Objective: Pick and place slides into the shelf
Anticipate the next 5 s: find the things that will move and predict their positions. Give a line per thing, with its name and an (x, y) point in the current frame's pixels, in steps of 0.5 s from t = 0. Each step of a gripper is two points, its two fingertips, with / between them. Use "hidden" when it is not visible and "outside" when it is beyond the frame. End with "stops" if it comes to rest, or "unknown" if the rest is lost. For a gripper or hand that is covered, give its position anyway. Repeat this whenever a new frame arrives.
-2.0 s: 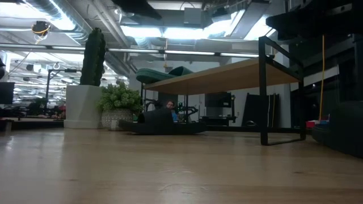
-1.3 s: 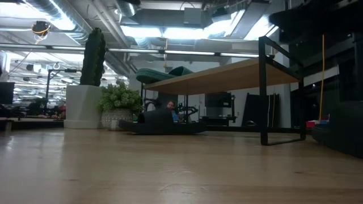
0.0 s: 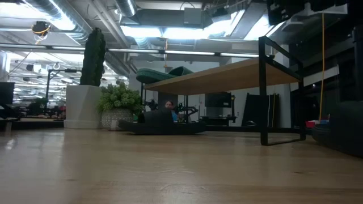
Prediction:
robot's right gripper: outside (254, 3)/(253, 5) (255, 4)/(253, 5) (255, 4)/(253, 5) (255, 4)/(253, 6) (255, 6)/(253, 7) (255, 6)/(253, 7) (255, 6)/(253, 7) (255, 7)/(254, 8) (256, 10)/(255, 12) (258, 18)/(256, 19)

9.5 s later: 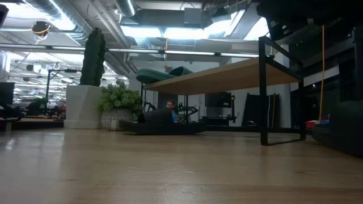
green slide sandal: hidden hidden (17, 85) (57, 56) (118, 15) (154, 10) (182, 14) (192, 22) (195, 35) (197, 47) (196, 54)
robot's left gripper: outside outside outside (64, 40)/(64, 40) outside outside outside (201, 8)/(201, 8) (208, 17)/(208, 17) (209, 42)/(209, 42) (203, 48)/(203, 48)
robot's right gripper: (258, 19)/(256, 21) (259, 21)/(257, 23) (259, 22)/(257, 23) (260, 27)/(258, 28) (260, 27)/(258, 28) (262, 34)/(260, 34) (259, 16)/(257, 17) outside/(270, 0) (275, 4)/(274, 5) (271, 18)/(270, 18) (270, 19)/(269, 19)

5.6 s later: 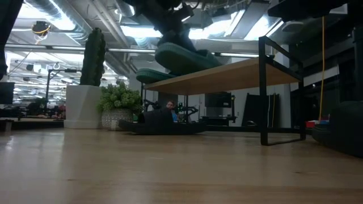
green slide sandal: (188, 60) (185, 61) (186, 63) (187, 64) (185, 65) (184, 67) (182, 70) stops
robot's left gripper: (196, 54)/(196, 54) (194, 55)/(194, 55) (196, 63)/(196, 63) (196, 63)/(196, 63) (196, 63)/(196, 63) (192, 66)/(191, 67) (193, 65)/(191, 68) (195, 64)/(193, 67) (189, 68)/(187, 71) (191, 51)/(188, 55) (198, 41)/(195, 43)
robot's right gripper: (270, 19)/(269, 19) (270, 19)/(269, 19) (270, 20)/(269, 20) (270, 20)/(269, 21) (270, 21)/(269, 22) (270, 21)/(269, 22) (271, 22)/(270, 23) (273, 29)/(272, 30) (273, 32)/(272, 33) (272, 29)/(271, 30) (271, 27)/(270, 28)

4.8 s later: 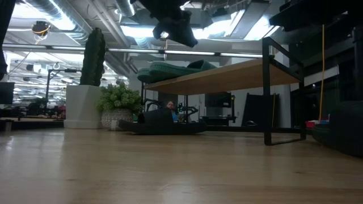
robot's left gripper: (196, 43)/(193, 46) (203, 34)/(203, 34) (206, 20)/(206, 20) (206, 20)/(206, 20) (208, 21)/(208, 21) (169, 2)/(169, 2) (161, 16)/(161, 16) (160, 21)/(160, 21) stops
robot's right gripper: (271, 28)/(270, 29) (271, 27)/(270, 27) (270, 24)/(269, 25) (268, 17)/(267, 18) (265, 19)/(264, 20) (252, 10)/(252, 10) (239, 44)/(239, 44) (230, 71)/(230, 72) (223, 80)/(223, 80) stops

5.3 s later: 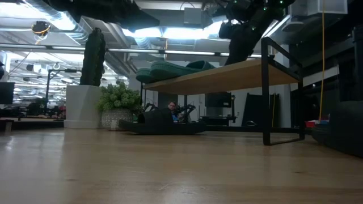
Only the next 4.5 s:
robot's left gripper: (160, 23)/(160, 23) (159, 23)/(159, 23) (157, 31)/(157, 31) (149, 41)/(149, 41) (137, 70)/(137, 70) (133, 79)/(133, 79) (132, 92)/(132, 92) (138, 94)/(138, 94) stops
robot's right gripper: (224, 76)/(224, 76) (223, 56)/(223, 56) (228, 34)/(228, 34) (237, 46)/(237, 46) (238, 50)/(238, 50) (239, 42)/(239, 42) (234, 47)/(234, 47) stops

